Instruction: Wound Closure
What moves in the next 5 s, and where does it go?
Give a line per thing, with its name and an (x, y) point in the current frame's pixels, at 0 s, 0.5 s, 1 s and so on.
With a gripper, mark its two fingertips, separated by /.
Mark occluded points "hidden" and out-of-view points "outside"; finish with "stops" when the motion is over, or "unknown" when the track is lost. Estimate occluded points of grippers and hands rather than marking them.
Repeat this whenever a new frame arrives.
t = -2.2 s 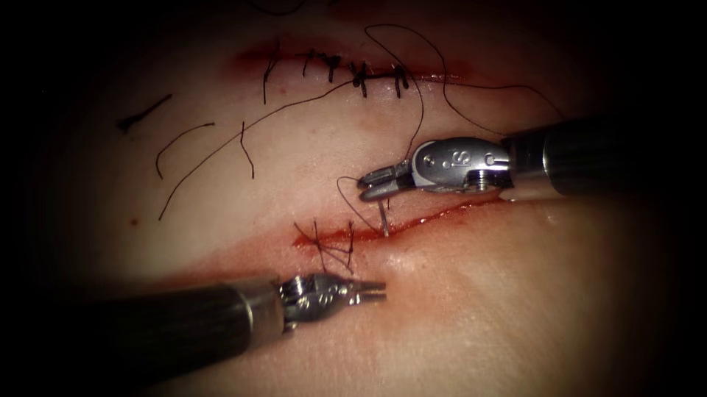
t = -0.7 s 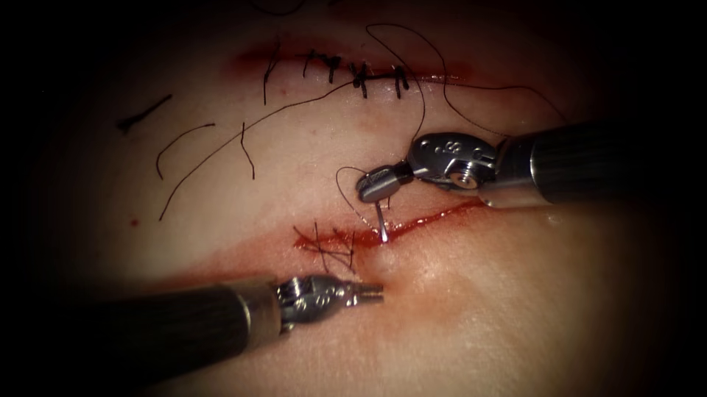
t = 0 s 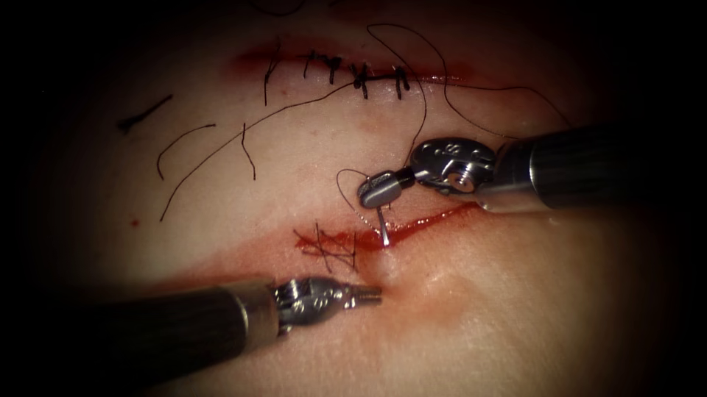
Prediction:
curved suture needle: (381, 218) (381, 218) (383, 213) (384, 207) (385, 203) (382, 203) (379, 204) (378, 209) (376, 216) stops
right gripper: (358, 193)/(361, 203) (358, 193)/(361, 203) (360, 187)/(364, 197) (362, 180)/(366, 191) (363, 175)/(367, 186) (360, 173)/(363, 184) (356, 171)/(360, 182) (355, 180)/(358, 189) (350, 190)/(353, 198) stops

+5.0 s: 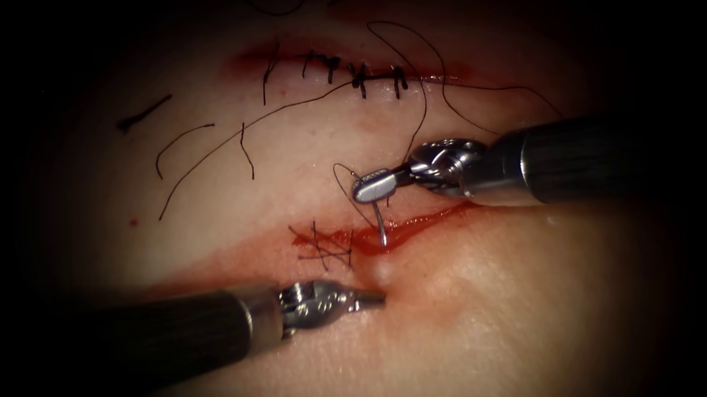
curved suture needle: (378, 216) (375, 214) (372, 214) (368, 215) (372, 213) (381, 200) (371, 194) stops
right gripper: (352, 190)/(355, 197) (350, 188)/(352, 196) (346, 189)/(348, 195) (338, 198)/(342, 203) (341, 195)/(345, 201) (365, 179)/(366, 197) (382, 167)/(378, 208) (370, 183)/(350, 229) (380, 168)/(359, 210) (374, 169)/(353, 210) (366, 179)/(356, 201)

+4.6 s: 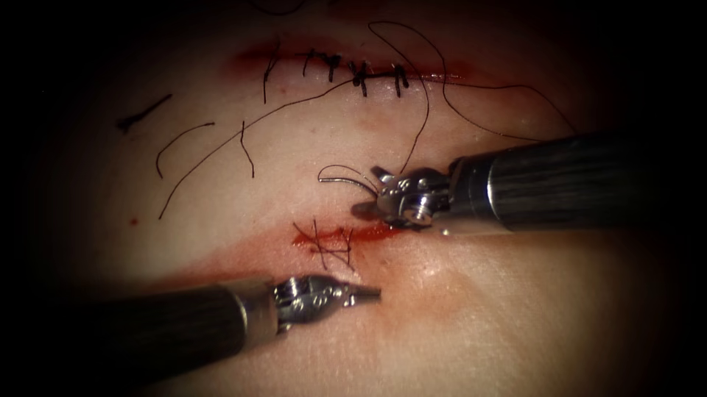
curved suture needle: (370, 192) (370, 196) (374, 201) (380, 204) (386, 208) (382, 217) (374, 228) (370, 240) (372, 250) (375, 259) (374, 251)
right gripper: (372, 170)/(352, 211) (364, 182)/(357, 199) (363, 185)/(360, 197) (364, 187)/(363, 198) (366, 189)/(366, 198) (361, 196)/(361, 206) (354, 205)/(353, 215) (347, 216)/(346, 228) (351, 217)/(351, 237) (355, 217)/(356, 246) (354, 205)/(352, 246)

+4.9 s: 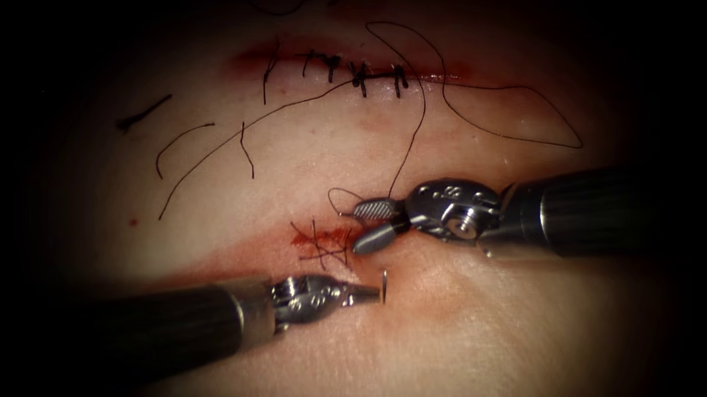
curved suture needle: (373, 253) (374, 245) (374, 245) (380, 271) (383, 271) (380, 259) (381, 258) (383, 268) (384, 318) (374, 242) (319, 139)
long black suture thread: (392, 119) (392, 118) (392, 118) (392, 119) (393, 119) (393, 118) (394, 117) (395, 118) (395, 123) (397, 133) (395, 148)
left gripper: (380, 290)/(380, 299) (379, 289)/(379, 298) (379, 290)/(379, 299) (379, 292)/(379, 301) (378, 288)/(378, 298) (370, 271)/(378, 322) (389, 281)/(394, 314) (406, 303)/(409, 319) (407, 363)/(411, 379) (399, 294)/(403, 318) (346, 196)/(353, 223)
right gripper: (355, 210)/(353, 249) (350, 189)/(345, 233) (340, 196)/(340, 206) (351, 219)/(353, 230) (369, 223)/(366, 259) (459, 177)/(454, 213) (459, 192)/(452, 228) (454, 207)/(447, 244) (455, 208)/(448, 245) (455, 217)/(448, 257) (437, 239)/(427, 289)

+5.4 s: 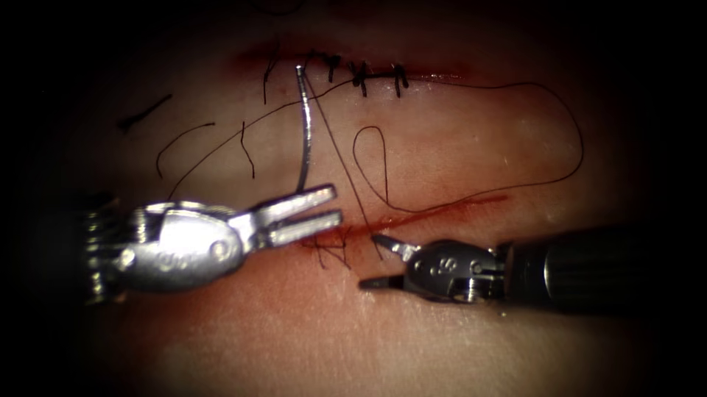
curved suture needle: (307, 136) (275, 196) (296, 336) (312, 349) (314, 355) (302, 366) (310, 380) (313, 383) (313, 383) (303, 380) (284, 374)
long black suture thread: (391, 150) (387, 160) (403, 195) (414, 217) (417, 229) (409, 225) (412, 230) (414, 232) (416, 232) (419, 241) (425, 247)
left gripper: (334, 192)/(341, 217) (298, 257)/(307, 282) (316, 387)/(323, 396) outside outside outside outside outside outside outside outside
right gripper: (373, 238)/(360, 285) (372, 261)/(371, 268) (498, 320)/(497, 326) outside outside (623, 277)/(608, 337) (464, 242)/(435, 296) (386, 261)/(361, 309) (401, 277)/(392, 299) (525, 297)/(522, 306) outside

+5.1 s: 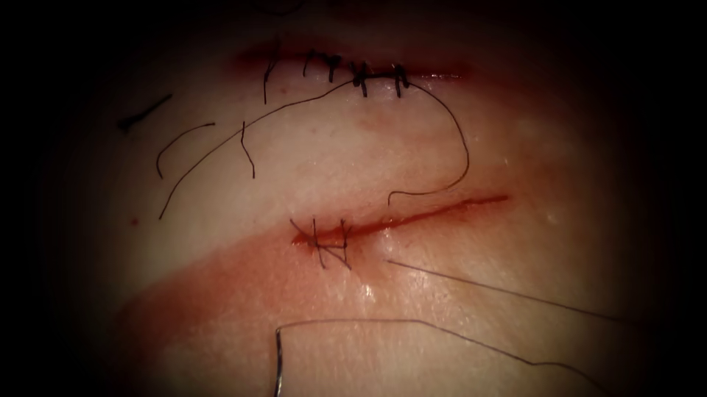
long black suture thread: (426, 248) (429, 254) (431, 240) (431, 248) (431, 248) (431, 248) (431, 248) (433, 256) (440, 281) (453, 301) (466, 294)
right gripper: outside outside outside (652, 232)/(638, 277) (500, 244)/(488, 295) (410, 247)/(395, 296) (399, 258)/(386, 302) (443, 276)/(441, 282) (591, 318)/(589, 323) outside outside

